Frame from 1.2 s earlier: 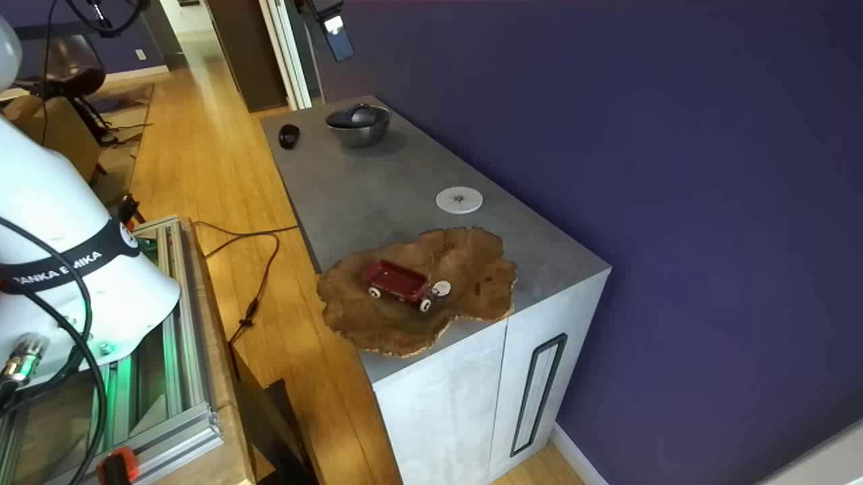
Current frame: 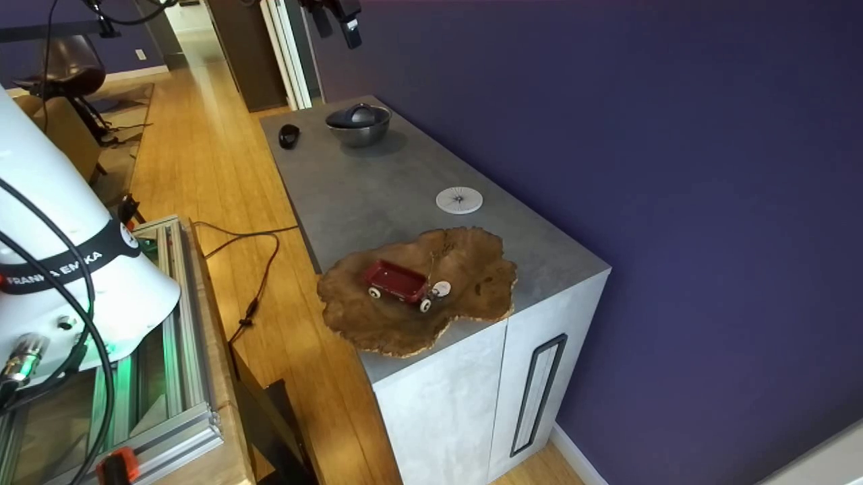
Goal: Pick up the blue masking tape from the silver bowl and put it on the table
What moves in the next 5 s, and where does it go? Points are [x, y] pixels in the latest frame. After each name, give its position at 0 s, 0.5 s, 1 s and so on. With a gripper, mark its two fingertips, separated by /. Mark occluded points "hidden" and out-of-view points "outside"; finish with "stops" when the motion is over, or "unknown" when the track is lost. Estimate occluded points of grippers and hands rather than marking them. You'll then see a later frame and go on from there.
blue masking tape roll: [363, 119] [363, 119] [363, 119] [363, 119] [363, 119] [363, 119] [363, 119] [363, 119] [363, 119] [362, 119] [359, 95]
gripper: [357, 46]/[331, 37] [358, 62]/[332, 53] [360, 67]/[346, 51] [352, 90]/[340, 78] [361, 90]/[346, 77] [360, 96]/[339, 80] [356, 102]/[336, 83] [358, 111]/[340, 91] [363, 115]/[352, 95] [359, 111]/[355, 101] [361, 102]/[360, 99]

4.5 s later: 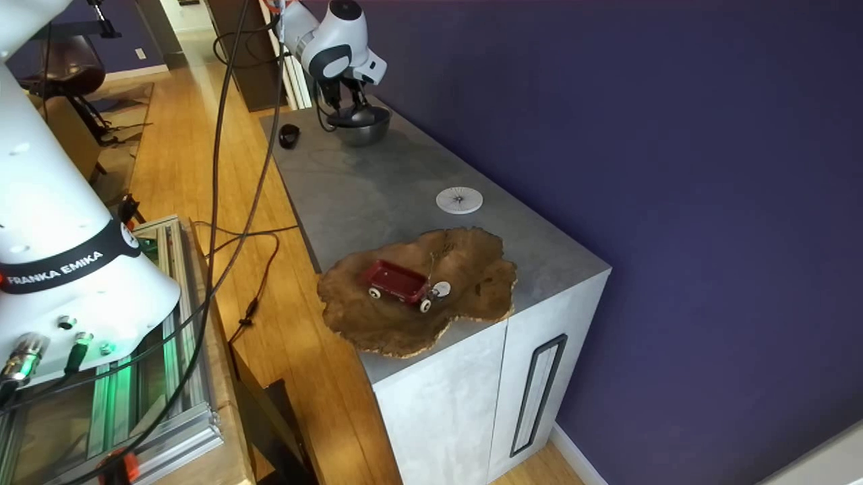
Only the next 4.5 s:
blue masking tape roll: [361, 119] [359, 94] [356, 83] [361, 90] [366, 117] [368, 147] [371, 153] [387, 150] [405, 151] [409, 158]
gripper: [359, 110]/[356, 102] [361, 100]/[360, 96] [345, 62]/[343, 58] [360, 83]/[359, 79] [363, 96]/[362, 93] [365, 148]/[364, 145] [367, 145]/[366, 143] [385, 146]/[383, 145] [395, 150]/[393, 149] [402, 157]/[398, 156]

